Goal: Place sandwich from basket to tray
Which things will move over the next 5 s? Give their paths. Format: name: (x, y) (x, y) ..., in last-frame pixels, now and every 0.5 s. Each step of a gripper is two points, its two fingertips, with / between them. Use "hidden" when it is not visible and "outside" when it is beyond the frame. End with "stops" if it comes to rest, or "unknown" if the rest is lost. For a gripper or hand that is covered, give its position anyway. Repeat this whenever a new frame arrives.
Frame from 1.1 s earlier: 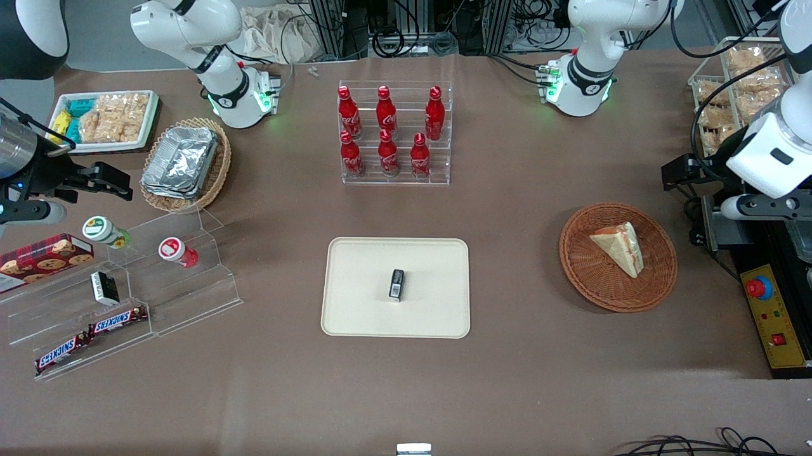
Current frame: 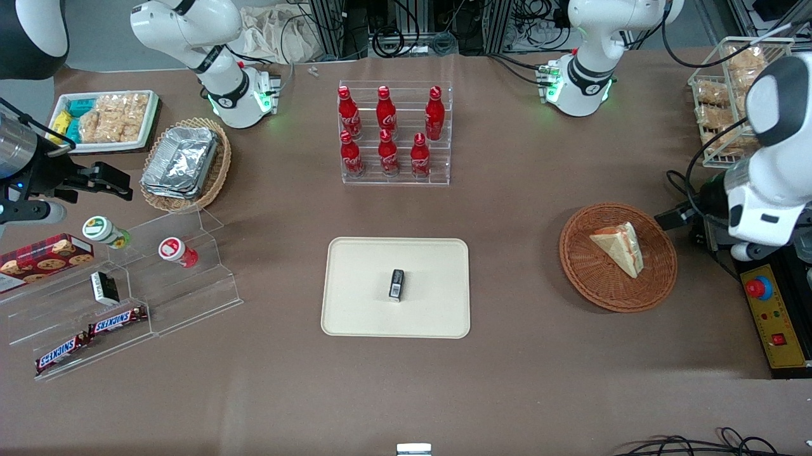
wrapped triangular sandwich: (619, 247) (619, 247) (619, 247) (604, 245) (577, 241) (549, 238) (509, 255) (470, 271) (455, 277) stops
right gripper: (724, 241)/(749, 256) (681, 247)/(701, 251) (637, 253)/(654, 247) (601, 254)/(616, 245) (571, 250)/(588, 246) (541, 247)/(559, 248) (502, 263)/(519, 264) (463, 279)/(479, 279) (470, 283)/(497, 283) (505, 279)/(548, 280) (569, 259)/(619, 260)

